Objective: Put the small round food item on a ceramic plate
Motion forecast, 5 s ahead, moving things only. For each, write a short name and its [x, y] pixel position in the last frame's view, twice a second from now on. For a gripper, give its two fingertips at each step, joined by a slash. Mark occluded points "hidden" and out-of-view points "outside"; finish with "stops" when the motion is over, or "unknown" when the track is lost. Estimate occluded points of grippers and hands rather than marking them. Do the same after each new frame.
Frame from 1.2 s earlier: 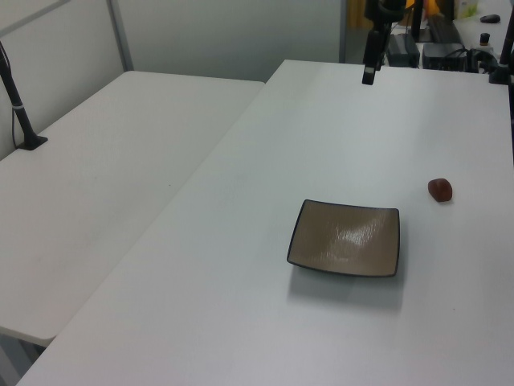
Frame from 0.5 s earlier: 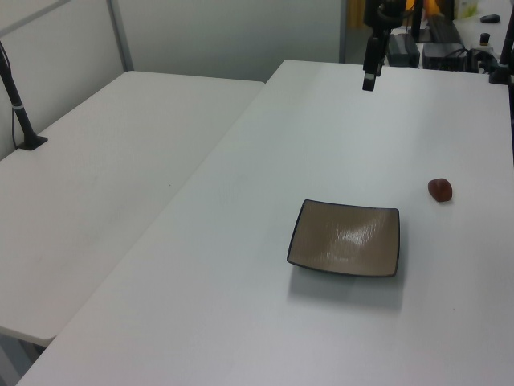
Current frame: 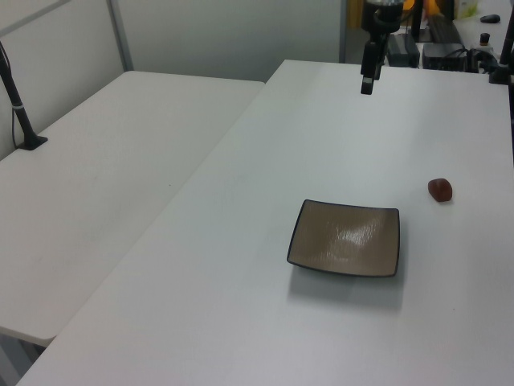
small round reddish-brown food item: [440, 190] [440, 190] [440, 190] [440, 190] [440, 190] [440, 190] [440, 190] [440, 190] [441, 191] [436, 179] [422, 146]
gripper: [374, 82]/[367, 95] [383, 73]/[374, 87] [407, 65]/[397, 81] [433, 76]/[416, 93] [449, 111]/[430, 127] [454, 137]/[432, 153] [448, 164]/[425, 180] [448, 183]/[425, 199] [444, 192]/[435, 199] [442, 185]/[435, 191] [425, 144]/[418, 149]

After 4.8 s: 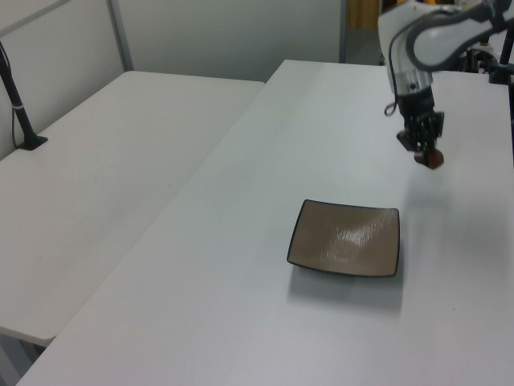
small round reddish-brown food item: [430, 158] [405, 121] [385, 145] [360, 188] [339, 229] [333, 245] stops
gripper: [433, 159]/[425, 164] [408, 120]/[401, 124] [389, 146]/[384, 152] [361, 190]/[358, 197] [338, 233]/[335, 240] [335, 245]/[332, 253] [335, 228]/[323, 252] [347, 161]/[331, 181] [375, 78]/[358, 91] [386, 50]/[375, 62] [381, 51]/[379, 64]

